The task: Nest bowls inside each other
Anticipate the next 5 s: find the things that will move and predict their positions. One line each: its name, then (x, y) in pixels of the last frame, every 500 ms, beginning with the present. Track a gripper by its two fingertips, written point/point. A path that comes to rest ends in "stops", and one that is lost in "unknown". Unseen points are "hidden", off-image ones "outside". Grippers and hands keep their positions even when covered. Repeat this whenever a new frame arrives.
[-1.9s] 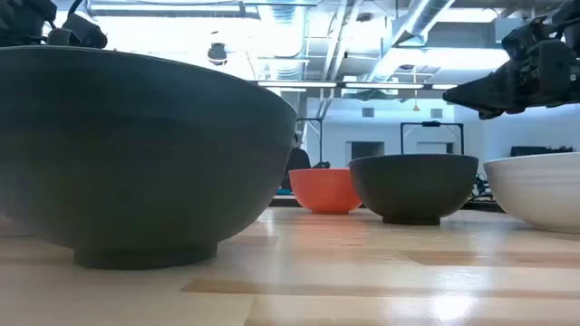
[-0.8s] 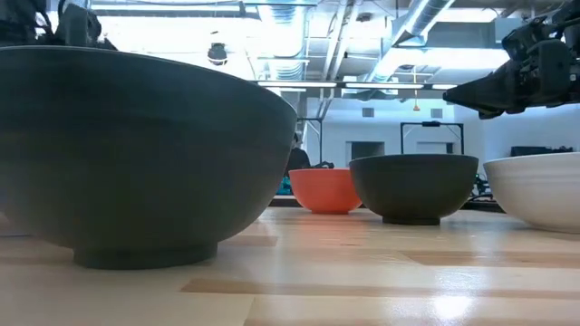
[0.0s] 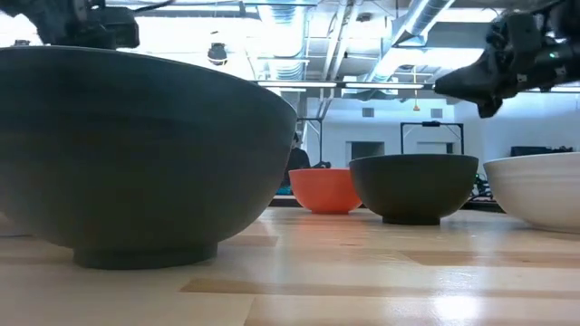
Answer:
white ribbed bowl: (18, 186) (33, 182) (38, 184) (37, 183) (33, 182) (20, 185) (18, 186) (18, 186) (21, 184) (94, 99) hidden
robot's left gripper: (131, 95)/(130, 90) (55, 147)/(49, 140) (117, 143)/(112, 140) (123, 148)/(118, 146) (109, 158)/(103, 154) (102, 149)/(94, 140) (64, 143)/(51, 134) (69, 163)/(57, 156) (67, 179)/(64, 178) (135, 118)/(135, 118) (234, 124)/(234, 124)
robot's right gripper: (434, 85)/(433, 91) (390, 57)/(391, 63) (379, 69)/(381, 74) (379, 69)/(381, 74) (379, 69)/(381, 74) (379, 69)/(381, 74) (379, 69)/(381, 74) (379, 69)/(381, 74) (379, 69)/(381, 74) (379, 69)/(381, 74) (384, 83)/(386, 87)

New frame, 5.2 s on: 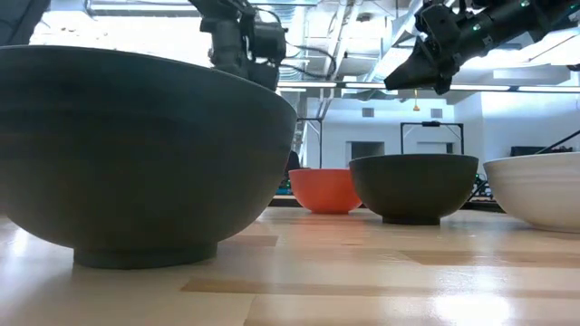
lavender bowl: hidden hidden hidden hidden hidden hidden (266, 174) (276, 173) (282, 174) (306, 184) (303, 186)
red bowl: (330, 190) (330, 190) (330, 190) (330, 190) (331, 190) (338, 190) (342, 190) stops
robot's left gripper: (237, 136)/(237, 136) (241, 149)/(241, 149) (235, 156)/(235, 155) (230, 155)/(229, 152) (235, 142)/(235, 142) (237, 120)/(236, 117) (242, 142)/(242, 142) (254, 143)/(254, 143) (298, 152)/(298, 152) (326, 171)/(326, 171) (332, 160)/(332, 160)
robot's right gripper: (385, 83)/(386, 88) (385, 84)/(386, 88) (384, 83)/(386, 87) (384, 84)/(386, 89) (384, 85)/(386, 90) (394, 107)/(399, 113) (394, 107)/(399, 113) (393, 107)/(398, 112) (392, 102)/(397, 108) stops

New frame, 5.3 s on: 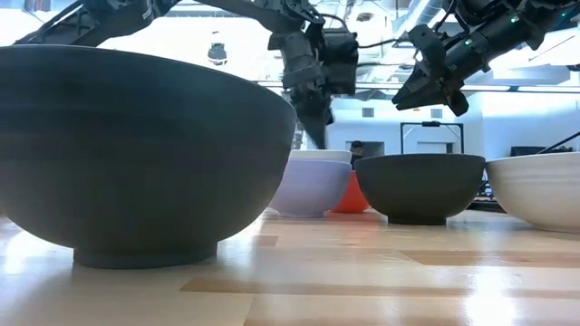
white ribbed bowl: (301, 177) (301, 177) (301, 177) (300, 177) (289, 174) (283, 172) stops
lavender bowl: (301, 187) (301, 187) (301, 187) (300, 187) (289, 186) (282, 186) stops
robot's left gripper: (322, 146)/(322, 146) (342, 106)/(342, 106) (307, 121)/(307, 121) (307, 153)/(307, 153) (290, 174)/(290, 174) (271, 158)/(271, 158) (256, 130)/(257, 130) (232, 130)/(232, 127) (206, 112)/(207, 110) (157, 89)/(157, 79) (127, 154)/(126, 148)
robot's right gripper: (392, 102)/(397, 108) (396, 93)/(401, 99) (402, 145)/(408, 150) (379, 131)/(385, 135) (394, 130)/(401, 135) (389, 134)/(395, 137) (373, 152)/(385, 160) (369, 181)/(388, 188) (369, 184)/(377, 187) (364, 182)/(378, 188) (364, 181)/(379, 188)

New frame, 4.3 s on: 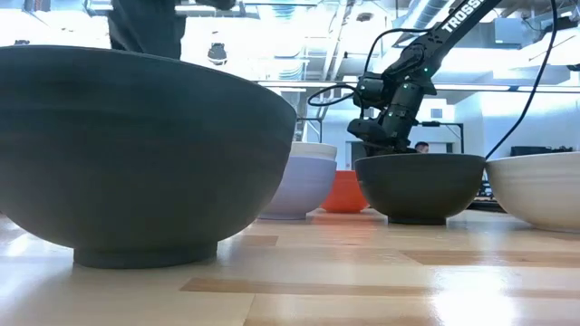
black bowl: (140, 152) (134, 153) (128, 155) (122, 156) (122, 156) (122, 156) (124, 147) (130, 148) (141, 113) (151, 49) (150, 42)
robot's left gripper: (174, 78)/(175, 70) (132, 130)/(131, 122) (150, 149)/(150, 148) (184, 82)/(184, 82) (152, 107)/(152, 94) (164, 130)/(169, 111) (165, 163)/(168, 151) (172, 177)/(173, 175) (180, 137)/(180, 137) (161, 87)/(161, 87) (161, 74)/(161, 74)

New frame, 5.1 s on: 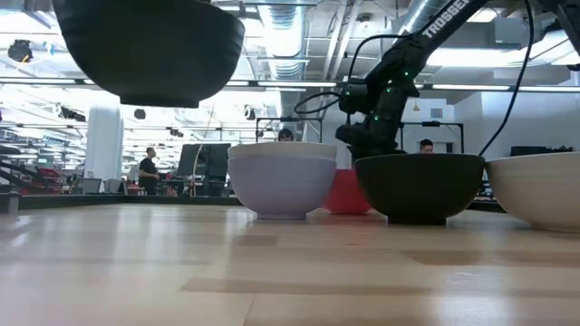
black bowl: (150, 43) (183, 49) (257, 70) (273, 108) (286, 140) (283, 146) (283, 155) (285, 155) (286, 154) (286, 152) (286, 148)
red bowl: (348, 190) (342, 187) (335, 150) (342, 144) (348, 139) (349, 139) (352, 141) (353, 142) (333, 114) (312, 92) (287, 105)
robot's left gripper: (163, 75)/(163, 75) (186, 77)/(186, 77) (245, 82)/(245, 82) (286, 120)/(286, 120) (277, 140)/(277, 140) (276, 146)/(276, 146) (273, 147)/(276, 144) (275, 149)/(281, 145) (265, 99)/(272, 94) (213, 67)/(219, 63) (177, 71)/(183, 64)
robot's right gripper: (356, 186)/(371, 192) (360, 191)/(361, 191) (352, 155)/(353, 155) (364, 142)/(365, 142) (365, 142)/(366, 142) (365, 142)/(366, 142) (365, 142)/(367, 142) (366, 142)/(368, 143) (358, 138)/(360, 139) (323, 83)/(327, 87) (303, 113)/(308, 118)

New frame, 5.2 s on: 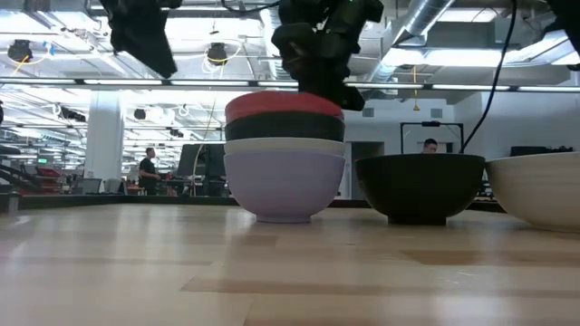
black bowl: (420, 187) (420, 187) (420, 187) (420, 187) (420, 187) (420, 187) (430, 186) (346, 42) (304, 59) (286, 89) (281, 113)
robot's left gripper: (169, 75)/(174, 70) (181, 68)/(185, 63) (185, 69)/(190, 64) (187, 70)/(192, 65) (186, 72)/(191, 67) (185, 73)/(190, 68) (185, 74)/(190, 68) (182, 75)/(187, 70) (168, 82)/(172, 80) stops
robot's right gripper: (300, 121)/(305, 126) (357, 116)/(362, 117) (413, 151)/(416, 151) (412, 156)/(415, 156) (418, 166)/(427, 165) (427, 183)/(435, 182) (440, 171)/(441, 171) (369, 64)/(369, 65) (327, 88)/(328, 89) (311, 103)/(312, 104) (304, 102)/(309, 107)

